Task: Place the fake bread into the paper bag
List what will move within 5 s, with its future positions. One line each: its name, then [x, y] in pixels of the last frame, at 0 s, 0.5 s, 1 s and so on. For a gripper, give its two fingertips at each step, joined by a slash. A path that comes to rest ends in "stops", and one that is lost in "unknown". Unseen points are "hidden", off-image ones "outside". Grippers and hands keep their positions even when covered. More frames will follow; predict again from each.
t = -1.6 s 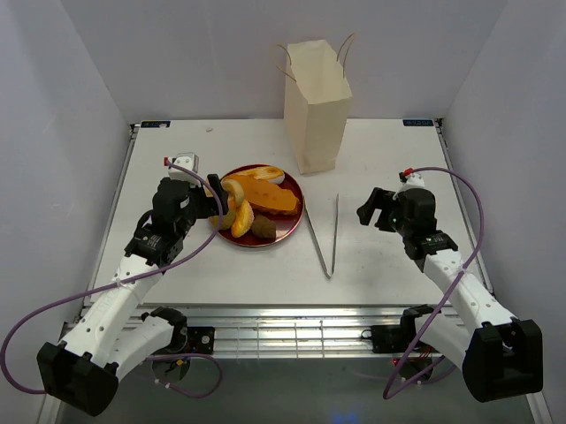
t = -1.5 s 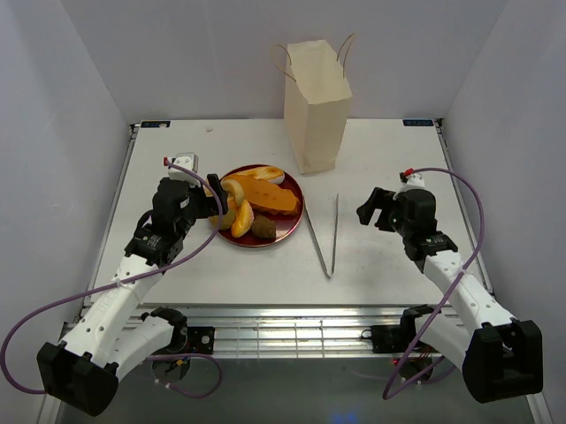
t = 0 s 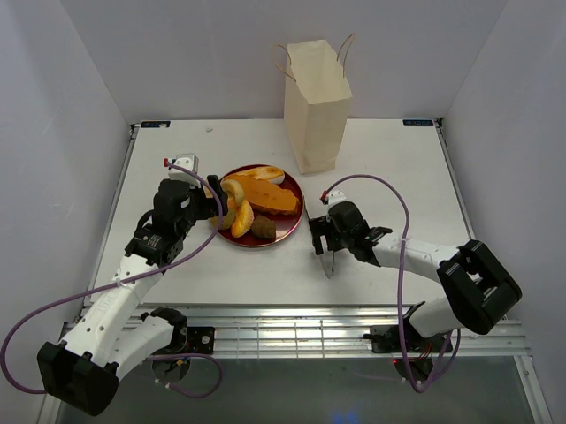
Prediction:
metal tongs: [325, 237] [323, 237] [323, 237] [324, 237] [326, 238] [327, 238] [328, 239] [331, 239] [332, 230] [320, 237] [309, 244]
robot's right gripper: [314, 242]/[338, 234] [313, 239]/[338, 233] [310, 236]/[337, 232] [315, 237]/[338, 234] [317, 238]/[340, 235] [315, 242]/[341, 239] [319, 241]/[339, 238] [324, 241]/[343, 239] [323, 233]/[343, 230] [317, 222]/[337, 216] [298, 245]/[316, 234]

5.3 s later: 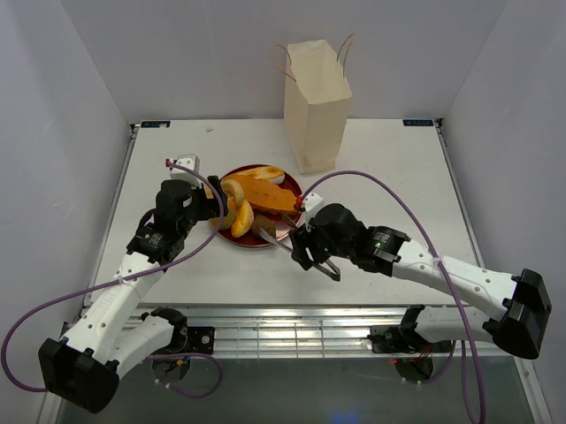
metal tongs: [302, 248] [300, 250] [299, 252] [301, 246] [308, 211] [321, 157] [338, 113] [336, 104] [337, 100] [340, 109] [322, 179]
brown croissant: [263, 227] [262, 227] [262, 226] [263, 213] [273, 165] [294, 102] [319, 61] [317, 60] hidden hidden hidden
robot's right gripper: [292, 256]/[309, 242] [290, 262]/[306, 250] [291, 260]/[301, 253] [291, 255]/[300, 249] [296, 226]/[306, 220] [319, 153]/[331, 149] [335, 108]/[346, 105] [328, 109]/[342, 105] [328, 102]/[347, 97] [332, 105]/[352, 98] [312, 188]/[326, 174]

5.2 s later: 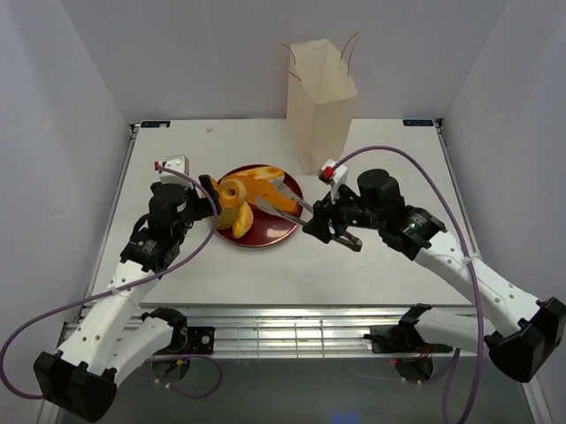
metal tongs: [310, 218] [289, 220] [271, 206] [265, 202] [267, 188] [291, 155] [329, 129] [345, 114] [341, 105] [341, 111] [335, 130]
golden bagel: [232, 193] [232, 193] [232, 193] [231, 193] [228, 175] [250, 126] [297, 85] [324, 74] [321, 72] hidden hidden
robot's left gripper: [185, 196]/[216, 192] [173, 194]/[205, 186] [172, 194]/[204, 185] [175, 195]/[206, 187] [176, 195]/[208, 187] stops
robot's right gripper: [302, 228]/[314, 213] [287, 234]/[298, 223] [262, 209]/[276, 199] [258, 211]/[272, 202] [260, 202]/[268, 197] [273, 166]/[282, 161] [322, 130]/[336, 126] [339, 113]/[354, 110] [330, 109]/[346, 106] [329, 108]/[349, 105] [326, 133]/[344, 125]

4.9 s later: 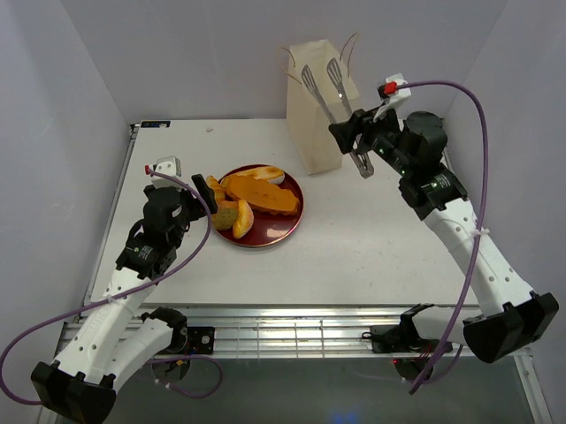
metal tongs: [341, 119] [310, 190] [314, 231] [318, 231] [316, 227] [311, 224] [307, 219] [305, 214] [308, 209] [314, 202] [322, 195]
large orange bread loaf: [263, 195] [263, 195] [263, 195] [263, 195] [263, 195] [263, 195] [261, 194] [260, 193] [262, 192] [267, 188] [275, 175]
robot's right gripper: [329, 125]/[347, 118] [299, 207]/[312, 193] [311, 242]/[326, 228] [313, 243]/[331, 231] [309, 234]/[326, 222] [305, 234]/[322, 221] [300, 231]/[316, 217] [300, 224]/[312, 213] [302, 221]/[313, 211] [308, 213]/[319, 203] [316, 204]/[328, 193]

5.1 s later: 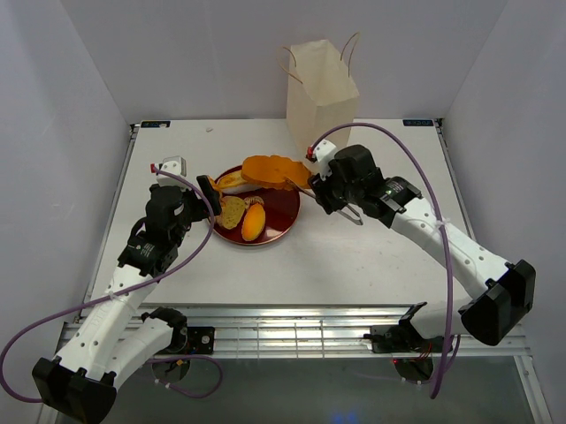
metal tongs: [324, 193] [321, 179] [326, 152] [337, 124] [347, 112] [352, 107] [351, 111] [350, 110] [349, 110] [345, 119] [335, 148]
large orange bread loaf: [277, 172] [268, 152] [273, 109] [289, 62] [308, 51] [320, 49] [321, 56] [322, 68] [319, 88] hidden hidden
robot's right gripper: [317, 200]/[328, 190] [312, 186]/[324, 176] [309, 157]/[323, 148] [326, 124]/[343, 117] [351, 103]/[368, 100] [342, 108]/[358, 107] [341, 111]/[356, 110] [340, 112]/[360, 111] [338, 109]/[359, 108] [336, 107]/[356, 105] [326, 149]/[342, 143]

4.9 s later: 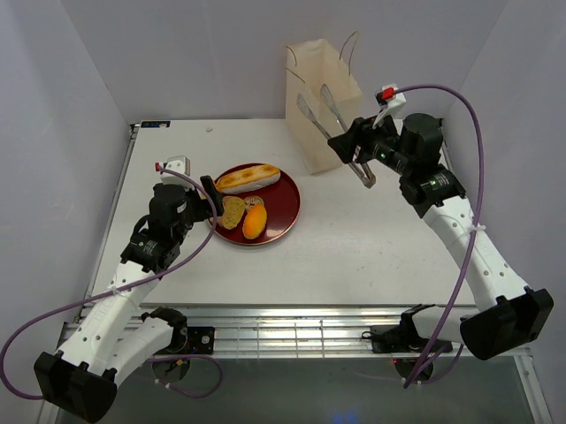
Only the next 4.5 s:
metal tongs: [338, 138] [316, 194] [289, 219] [260, 228] [253, 231] stops
robot's right gripper: [328, 140]/[345, 134] [310, 208]/[324, 201] [280, 228]/[292, 219] [249, 235]/[261, 224] [246, 241]/[258, 230] [245, 242]/[257, 231] [243, 243]/[255, 233] [243, 245]/[256, 235] [244, 244]/[254, 236] [245, 239]/[252, 234]

